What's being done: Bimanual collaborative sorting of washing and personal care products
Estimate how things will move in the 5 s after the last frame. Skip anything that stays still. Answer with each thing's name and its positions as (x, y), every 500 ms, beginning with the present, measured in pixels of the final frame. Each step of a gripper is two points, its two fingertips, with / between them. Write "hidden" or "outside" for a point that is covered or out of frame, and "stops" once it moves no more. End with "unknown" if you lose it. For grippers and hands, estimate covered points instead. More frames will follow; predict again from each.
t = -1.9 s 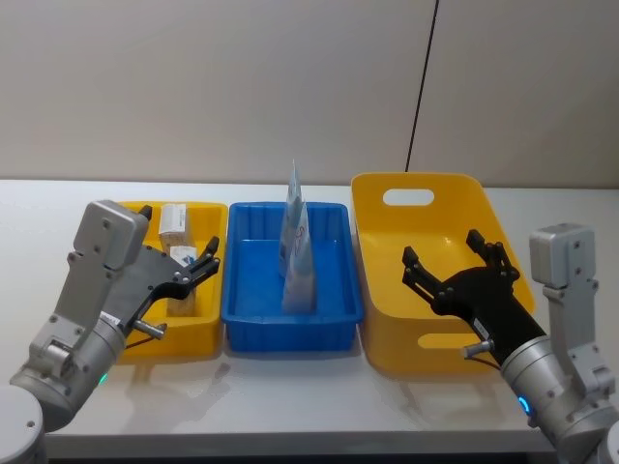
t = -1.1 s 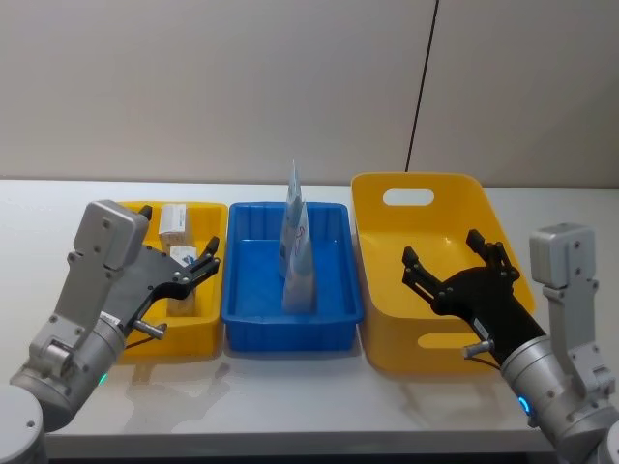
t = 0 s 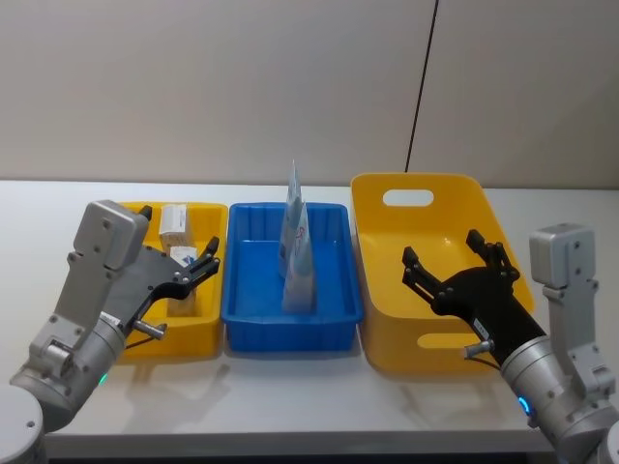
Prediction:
robot's left gripper: (150, 210)/(213, 241) (150, 210)/(213, 241) (150, 210)/(213, 241) (155, 218)/(216, 249) (159, 241)/(217, 271) (153, 251)/(209, 281) (154, 254)/(208, 282) (155, 252)/(208, 281) (153, 250)/(205, 278) (151, 255)/(204, 281) (153, 257)/(202, 280)

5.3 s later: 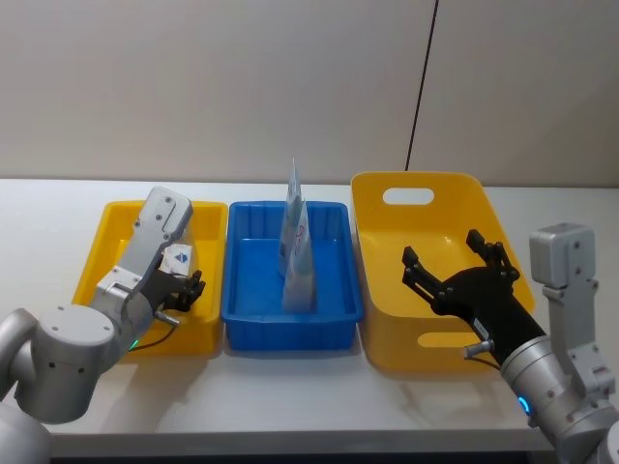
white soap box with blue logo: (176, 278) (175, 277) (160, 264) (142, 249) (162, 235) (182, 220) (219, 253) (255, 285) (292, 317) (299, 327) (301, 331)
robot's left gripper: (160, 259)/(195, 276) (166, 263)/(188, 273) (158, 258)/(177, 268) (129, 226)/(149, 238) (134, 196)/(154, 211) (167, 192)/(184, 212) (208, 212)/(222, 236) (251, 249)/(261, 277) (282, 284)/(289, 314) (290, 293)/(296, 325) (292, 296)/(298, 328)

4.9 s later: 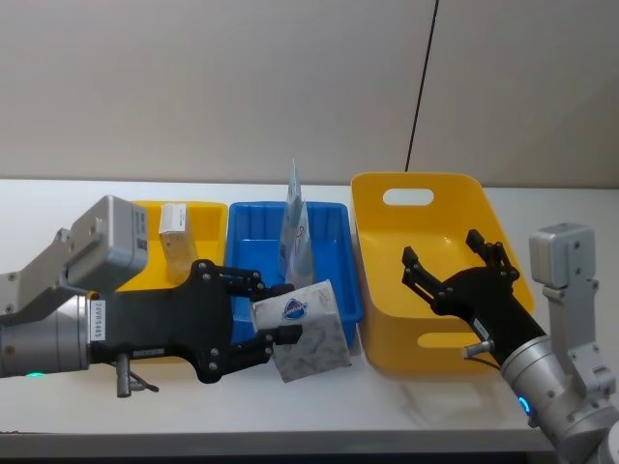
robot's right gripper: (408, 250)/(471, 232) (399, 257)/(458, 233) (394, 279)/(444, 241) (402, 319)/(438, 264) (412, 363)/(430, 290) (386, 374)/(396, 290) (355, 384)/(363, 297) (325, 386)/(332, 301) (307, 387)/(312, 304) (300, 369)/(304, 320) (301, 361)/(303, 331)

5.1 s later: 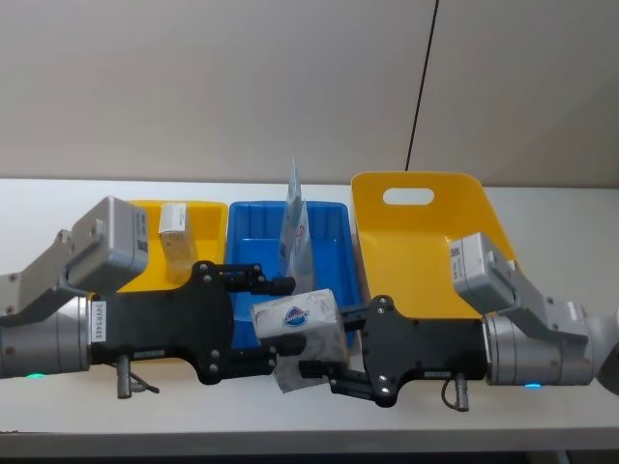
white soap box with blue logo: (300, 339) (303, 332) (330, 304) (367, 271) (413, 235) (448, 207) (466, 197) (458, 212) (428, 237) (393, 264) (389, 277)
robot's left gripper: (294, 290)/(301, 338) (289, 271)/(304, 356) (271, 247)/(292, 331) (242, 208)/(278, 280) (221, 179)/(268, 234) (217, 177)/(267, 224) stops
robot's right gripper: (301, 362)/(303, 332) (301, 357)/(304, 327) (320, 327)/(328, 300) (357, 291)/(370, 268) (401, 253)/(419, 235) (434, 221)/(455, 209) (452, 211)/(474, 205) (446, 225)/(468, 220) (436, 226)/(458, 222) (423, 228)/(463, 219) (413, 231)/(471, 218)

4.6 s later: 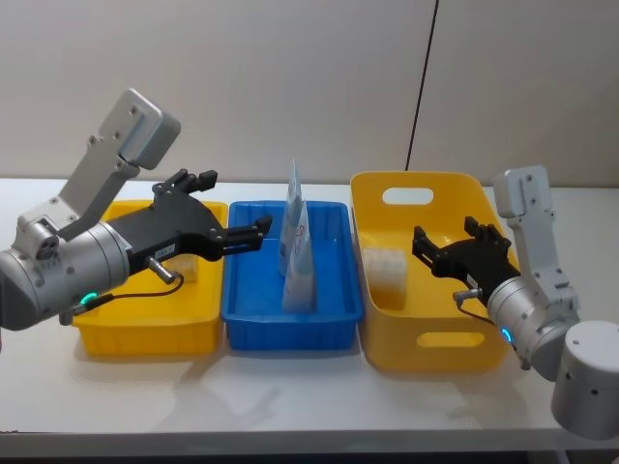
light blue and white tube: (300, 263) (300, 263) (300, 263) (300, 263) (300, 263) (300, 263) (300, 263) (300, 263) (297, 262) (299, 252) (329, 224)
robot's right gripper: (420, 229)/(466, 219) (411, 231)/(469, 218) (364, 234)/(422, 218) (317, 247)/(375, 226) (292, 257)/(348, 233) (275, 258)/(330, 234) (270, 254)/(324, 231) (275, 250)/(315, 232) (288, 244)/(302, 238) (295, 235)/(301, 232) (310, 176)/(317, 174)

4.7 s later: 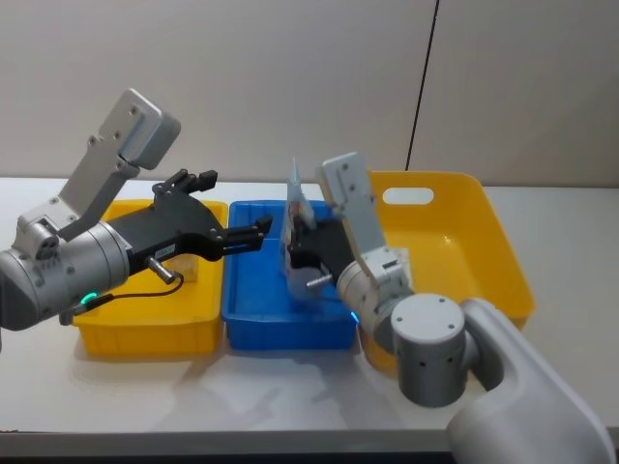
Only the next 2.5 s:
light blue and white tube: (302, 245) (347, 210) (392, 176) (432, 160) (478, 292) (483, 296)
robot's right gripper: (298, 217)/(305, 215) (328, 144)/(335, 142) (397, 107)/(405, 105) (435, 128)/(447, 124) (429, 140)/(476, 126) (402, 150)/(464, 129)

